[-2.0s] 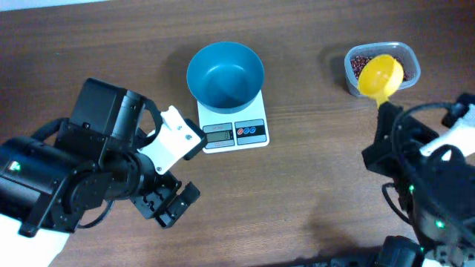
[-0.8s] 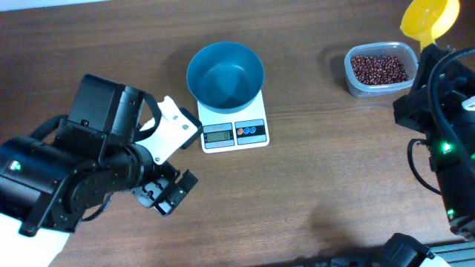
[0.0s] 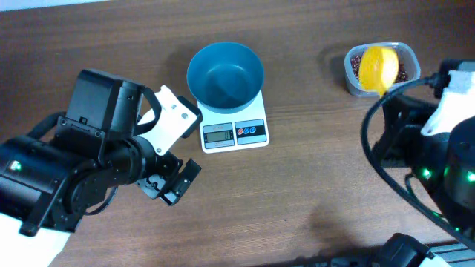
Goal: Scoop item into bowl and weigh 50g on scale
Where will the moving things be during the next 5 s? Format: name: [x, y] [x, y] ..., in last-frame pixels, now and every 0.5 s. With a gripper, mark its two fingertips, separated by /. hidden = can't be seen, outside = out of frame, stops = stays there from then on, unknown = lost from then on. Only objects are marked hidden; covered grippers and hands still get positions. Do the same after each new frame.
yellow measuring scoop: [379, 71] [388, 52] [394, 57] [399, 62] [399, 67] [391, 70] [385, 72] [383, 73] stops
right gripper: [384, 97]/[389, 96] [385, 70]/[388, 68] [391, 71]/[394, 69] [396, 72]/[399, 69] [397, 73]/[399, 71] [392, 75]/[394, 72] [390, 76]/[391, 72] [389, 77]/[389, 74] [387, 81]/[388, 78] [391, 83]/[392, 80] [386, 84]/[387, 81]

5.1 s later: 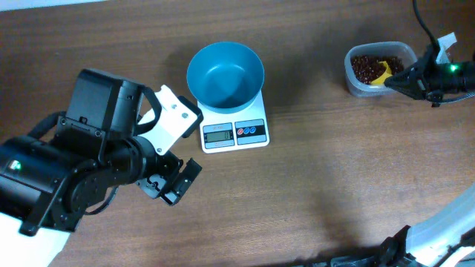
yellow measuring scoop: [380, 73] [381, 72] [386, 71] [396, 68] [404, 66] [410, 62] [367, 59] [321, 59] [286, 66] [267, 64] [251, 51]
right gripper: [384, 85]/[385, 81] [386, 83]/[387, 79] [394, 82]/[395, 78] [405, 81]/[406, 77] [415, 81]/[416, 77] [419, 81]/[422, 76] [380, 78]/[382, 73] [337, 76]/[339, 72] [304, 81]/[306, 76] [286, 78]/[288, 73] [272, 67]/[273, 62]

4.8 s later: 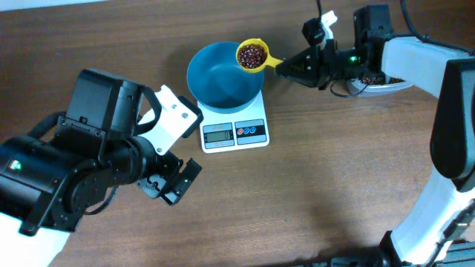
yellow measuring scoop: [255, 56] [246, 42] [246, 41] [243, 38] [243, 35] [244, 33] [247, 35] [245, 45] [237, 61] [234, 58] [242, 44]
right gripper: [275, 71]/[277, 66] [266, 60]/[267, 55] [265, 60]/[267, 54] [262, 57]/[265, 52] [262, 54]/[264, 50] [263, 53]/[265, 49] [265, 55]/[267, 50] [264, 63]/[266, 59] [254, 76]/[256, 72] [251, 74]/[253, 70] [259, 63]/[261, 59]

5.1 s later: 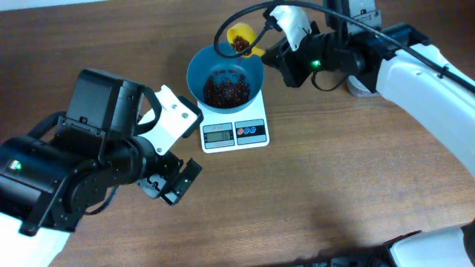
yellow measuring scoop: [243, 41] [236, 53] [237, 52] [246, 48] [291, 32] [335, 17] [366, 20] [375, 53] [390, 57] [399, 57] [390, 66]
right gripper: [261, 60]/[263, 56] [252, 70]/[255, 67] [252, 70]/[254, 67] [259, 67]/[261, 63] [295, 52]/[297, 48] [331, 37]/[334, 33] [358, 39]/[360, 35] [371, 66]/[373, 63] [385, 70]/[386, 67] [396, 71]/[398, 67] [393, 78]/[394, 74]

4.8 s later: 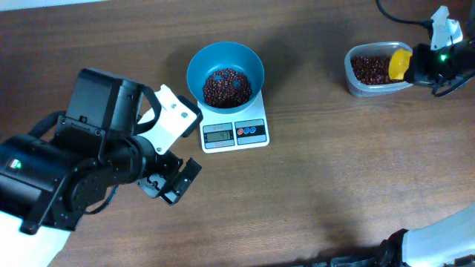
yellow measuring scoop: [402, 65] [373, 66] [370, 64] [336, 58] [295, 50] [256, 48] [234, 55] [232, 52] [237, 44] [238, 46] [239, 47]
right gripper: [405, 78]/[406, 74] [376, 78]/[377, 74] [373, 76]/[375, 72] [344, 71]/[346, 67] [309, 65]/[310, 60] [274, 63]/[275, 59] [251, 70]/[253, 65] [249, 68]/[251, 64] [253, 61]/[255, 58] stops

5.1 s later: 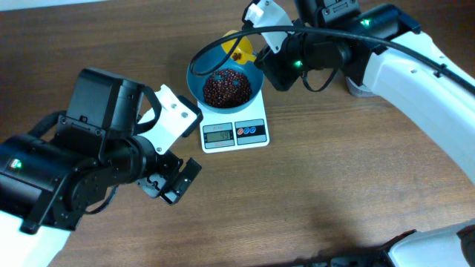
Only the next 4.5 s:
yellow measuring scoop: [239, 47] [239, 48] [239, 49] [234, 52] [249, 36] [379, 34] [445, 9] [386, 82] [370, 135] [371, 145]
right gripper: [254, 64]/[256, 60] [255, 65]/[257, 61] [254, 65]/[256, 61] [250, 68]/[252, 64] [268, 55]/[270, 50] [390, 50]/[392, 46] [446, 26]/[449, 23] [384, 103]/[388, 98] [350, 153]/[351, 138] [342, 159]/[335, 143]

